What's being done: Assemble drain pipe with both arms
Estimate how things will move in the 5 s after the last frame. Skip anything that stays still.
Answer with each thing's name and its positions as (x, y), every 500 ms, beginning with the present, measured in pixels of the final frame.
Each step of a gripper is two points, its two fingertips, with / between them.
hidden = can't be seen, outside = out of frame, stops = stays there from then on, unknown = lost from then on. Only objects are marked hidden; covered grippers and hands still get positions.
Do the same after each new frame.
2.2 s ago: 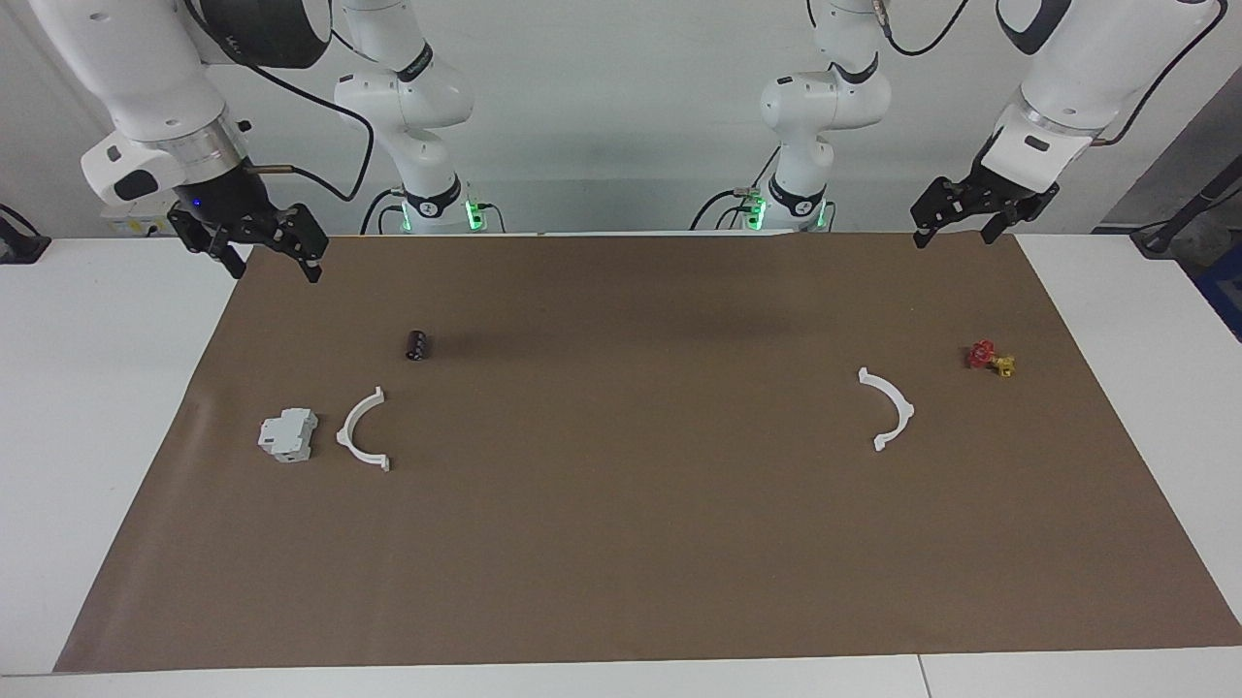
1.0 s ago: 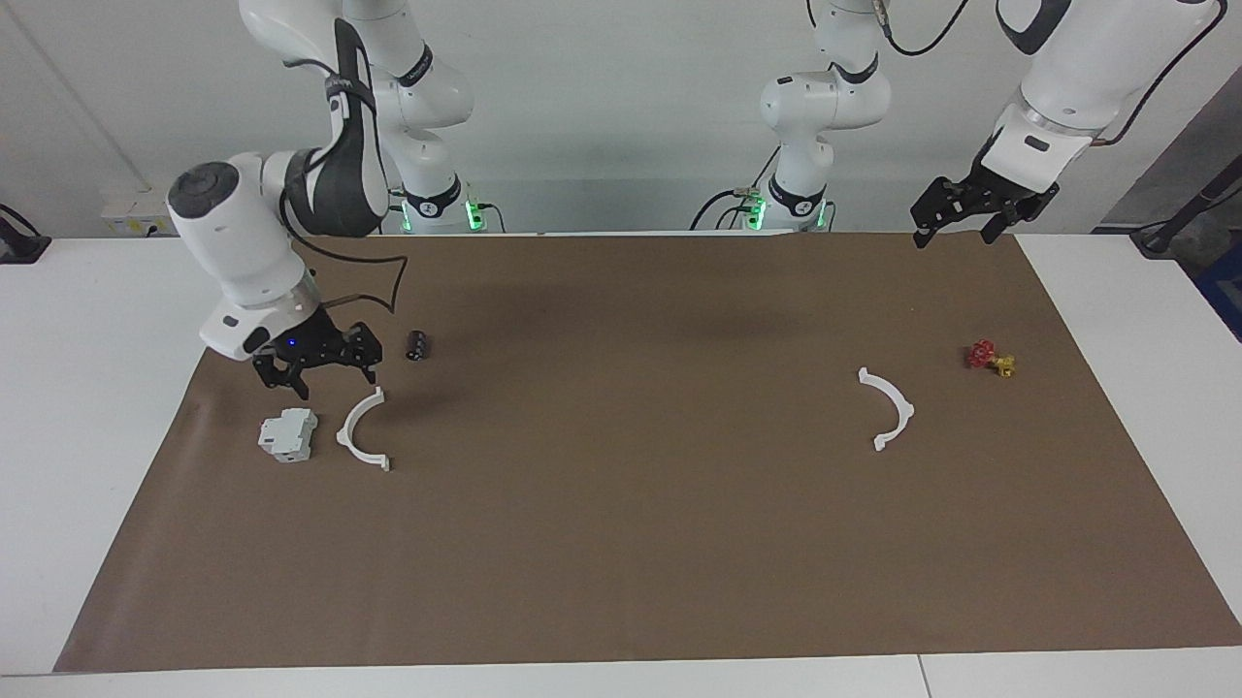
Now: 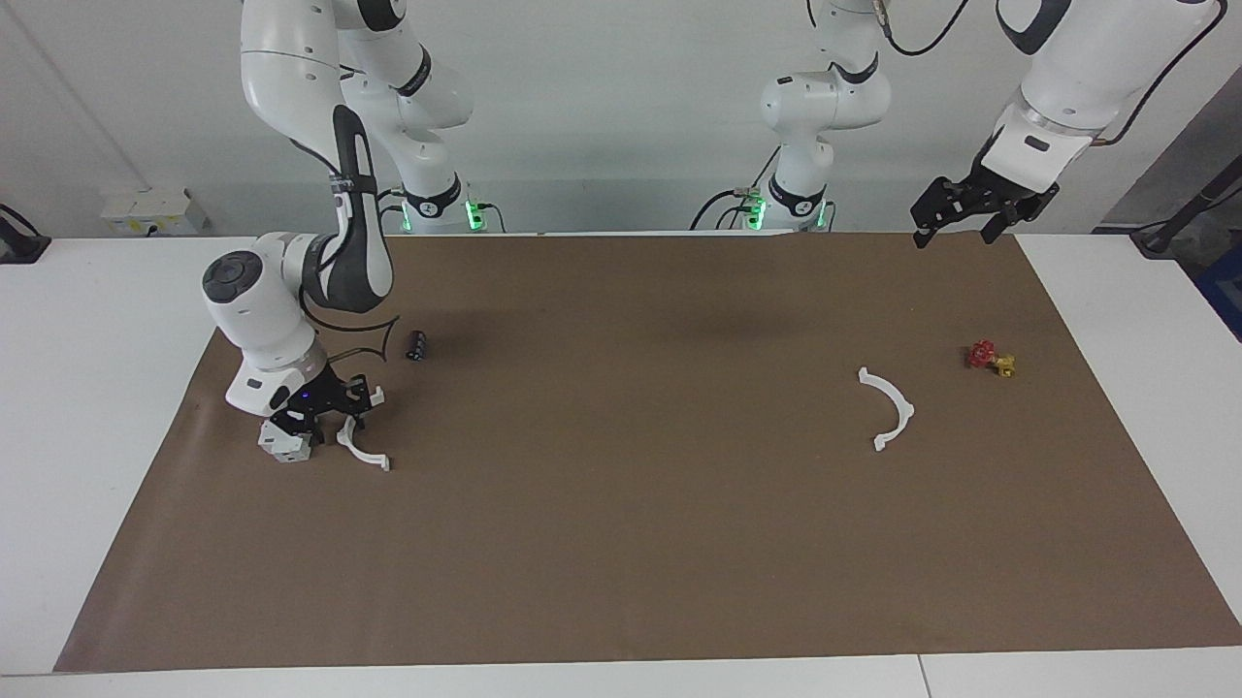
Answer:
white half-ring pipe clamp: (361, 429) (361, 429) (370, 425) (474, 410) (575, 399) (618, 403) stops
robot's right gripper: (321, 439)/(359, 426) (333, 440)/(359, 431) (343, 439)/(355, 436) (462, 416)/(474, 415) (556, 399)/(569, 399) (596, 406)/(607, 407) (593, 405)/(604, 406) (590, 399)/(622, 399) (493, 393)/(551, 398) (349, 357)/(411, 361) (269, 314)/(332, 316)

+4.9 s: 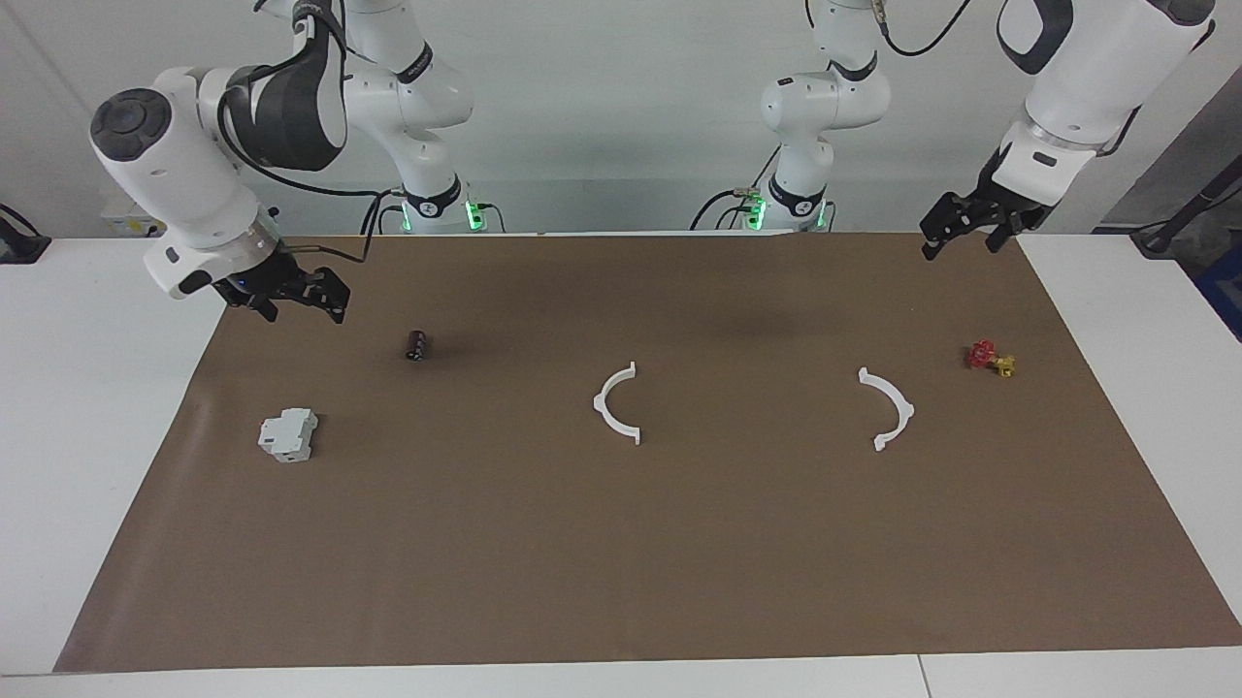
white half-ring pipe clamp: (887, 407) (887, 407) (887, 407) (887, 407) (887, 407) (887, 407) (885, 406) (878, 403) (862, 403) (750, 388) (714, 399)
robot's left gripper: (932, 252)/(991, 244) (917, 320)/(969, 310) (900, 357)/(946, 345) (885, 371)/(925, 354) (876, 388)/(910, 367) (877, 389)/(908, 370) (876, 393)/(897, 377) (880, 388)/(882, 387) (872, 386)/(875, 384) (749, 371)/(752, 369) (719, 384)/(722, 382)
robot's right gripper: (276, 316)/(338, 318) (243, 272)/(312, 271) (235, 253)/(307, 252) (246, 251)/(320, 250) stops

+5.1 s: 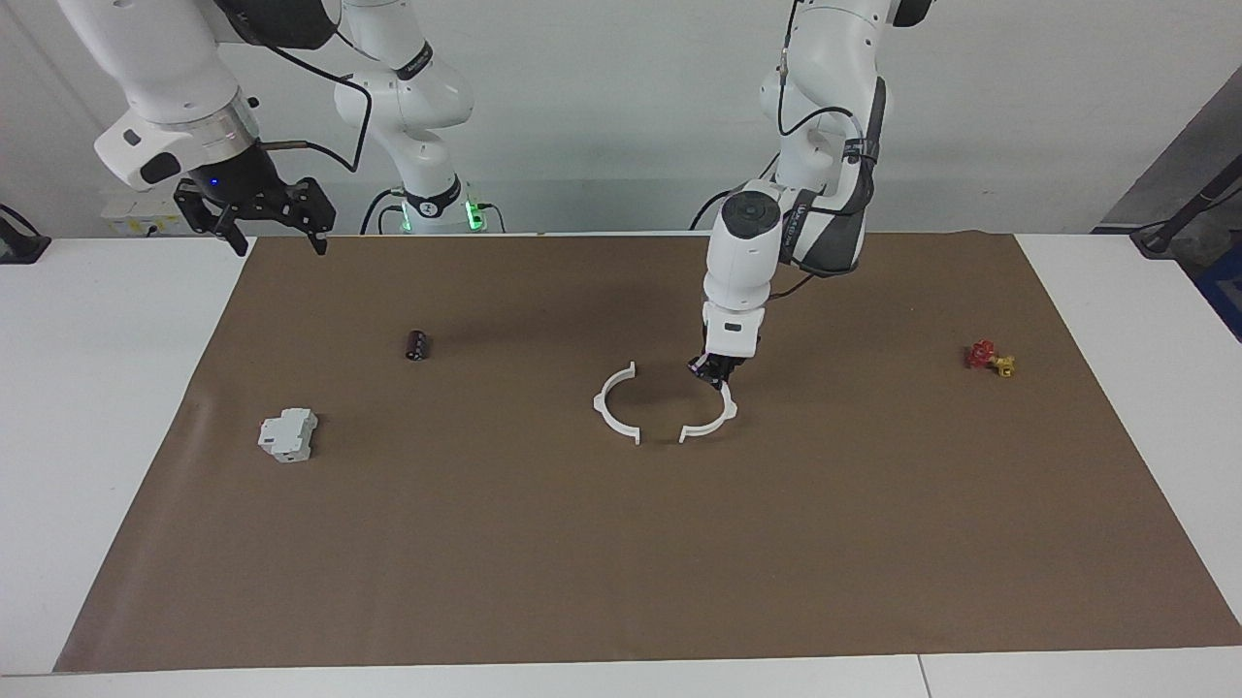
white half-ring pipe clamp: (710, 401) (685, 400) (672, 401) (665, 401) stops
robot's left gripper: (717, 385)/(720, 384) (684, 377)/(687, 375) (669, 379)/(671, 376) (662, 382)/(664, 380) (656, 381)/(658, 378) (654, 380)/(656, 378) (654, 383)/(656, 380) (653, 384)/(657, 379) (646, 394)/(669, 362) (689, 387)/(715, 351) (812, 316)/(855, 285)

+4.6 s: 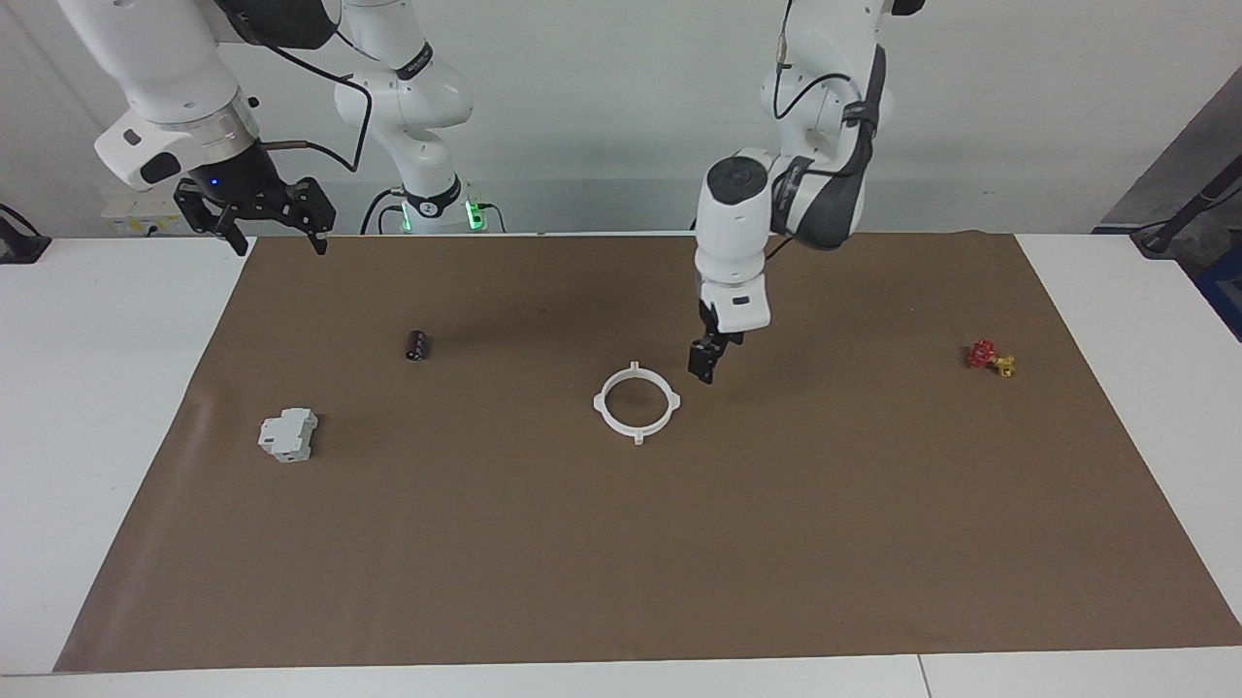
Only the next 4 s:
robot's left gripper: (709, 379)/(737, 343) (829, 307)/(875, 279) (928, 292)/(985, 275) (927, 265)/(989, 254) (916, 260)/(979, 255) (920, 255)/(986, 251) (904, 252)/(969, 251) stops

